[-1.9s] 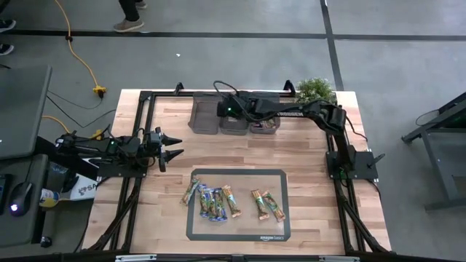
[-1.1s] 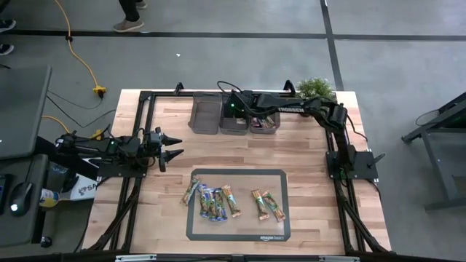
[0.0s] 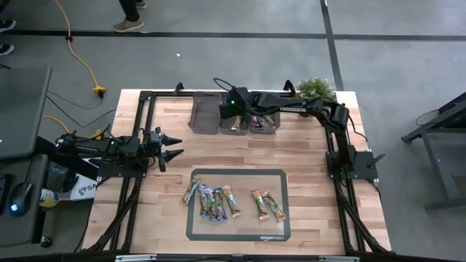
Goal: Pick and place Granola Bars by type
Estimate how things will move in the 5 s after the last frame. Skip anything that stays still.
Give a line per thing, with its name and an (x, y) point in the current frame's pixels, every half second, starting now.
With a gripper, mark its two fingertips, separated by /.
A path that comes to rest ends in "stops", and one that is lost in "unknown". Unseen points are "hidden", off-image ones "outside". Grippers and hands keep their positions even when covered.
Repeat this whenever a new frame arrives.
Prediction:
robot's right gripper: (232, 109)/(236, 108) (210, 109)/(214, 106) (212, 156)/(214, 152) (246, 190)/(249, 185) (265, 197)/(269, 192) (269, 205)/(274, 201) (269, 204)/(276, 198) (271, 211)/(280, 205) stops

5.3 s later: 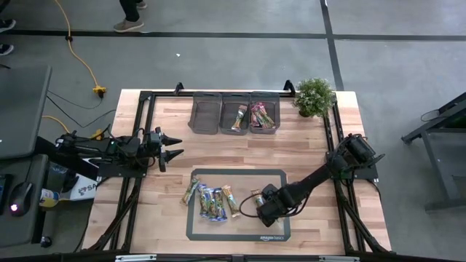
orange-ended granola bar: (274, 206) (263, 196) (248, 184) (228, 176) (216, 136) (223, 93) (220, 94) hidden hidden (231, 116) (231, 117)
robot's right gripper: (274, 210)/(277, 208) (269, 203)/(271, 201) (247, 192)/(249, 189) (226, 180)/(227, 176) (213, 143)/(215, 139) (218, 98)/(221, 95) (217, 98)/(220, 97) (225, 106)/(228, 105) (226, 108)/(229, 108) (227, 113)/(230, 112) (229, 116)/(231, 115)

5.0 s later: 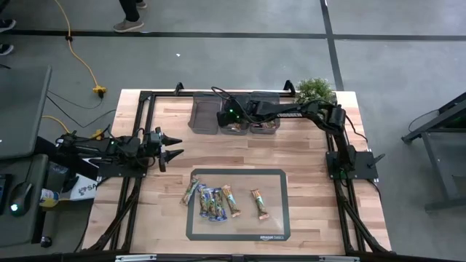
robot's right gripper: (229, 116)/(231, 115) (228, 117)/(232, 116) (223, 114)/(227, 112) (217, 120)/(220, 116) (223, 127)/(225, 122) (235, 170)/(235, 164) (252, 197)/(254, 193) (256, 212)/(260, 209) (258, 210)/(262, 208) (256, 200)/(261, 197) (256, 203)/(264, 199)

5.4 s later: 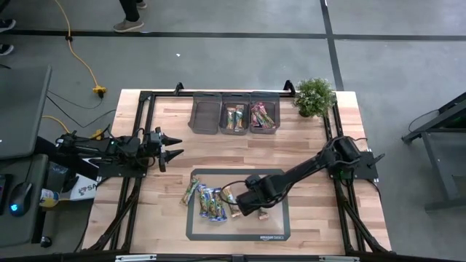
robot's right gripper: (254, 201)/(262, 197) (255, 204)/(263, 200) (255, 205)/(263, 201) (254, 204)/(262, 200) (256, 204)/(261, 201) (255, 202)/(259, 200) (254, 203)/(257, 201) (244, 196)/(247, 195) (246, 198)/(250, 195) stops

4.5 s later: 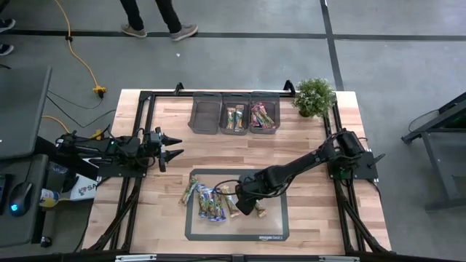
orange-ended granola bar: (256, 203) (256, 202) (256, 202) (256, 202) (251, 202) (232, 199) (214, 196) (198, 188) (188, 160) (199, 96) (211, 90)
robot's right gripper: (246, 200)/(252, 194) (245, 200)/(251, 194) (246, 199)/(251, 194) (248, 199)/(251, 196) (245, 196)/(248, 193) (236, 198)/(239, 195) (214, 198)/(215, 195) (197, 193)/(196, 189) (186, 169)/(186, 164) (194, 104)/(195, 98) (218, 54)/(223, 52)

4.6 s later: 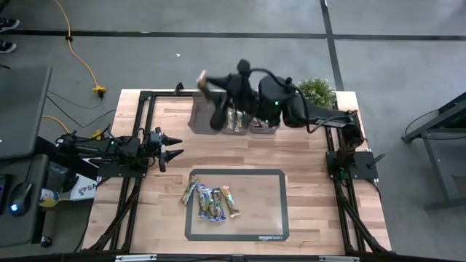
orange-ended granola bar: (202, 82) (213, 92) (223, 103) (232, 112) (233, 116) (234, 118) (234, 119) (234, 119) hidden hidden (234, 119)
robot's right gripper: (198, 86)/(202, 80) (219, 56)/(223, 54) (229, 85)/(233, 84) (225, 102)/(229, 101) (231, 114)/(235, 114) (230, 115)/(236, 115) (225, 104)/(233, 102) (216, 97)/(222, 92) (217, 129)/(219, 121) (215, 187)/(212, 175) (206, 194)/(210, 186)

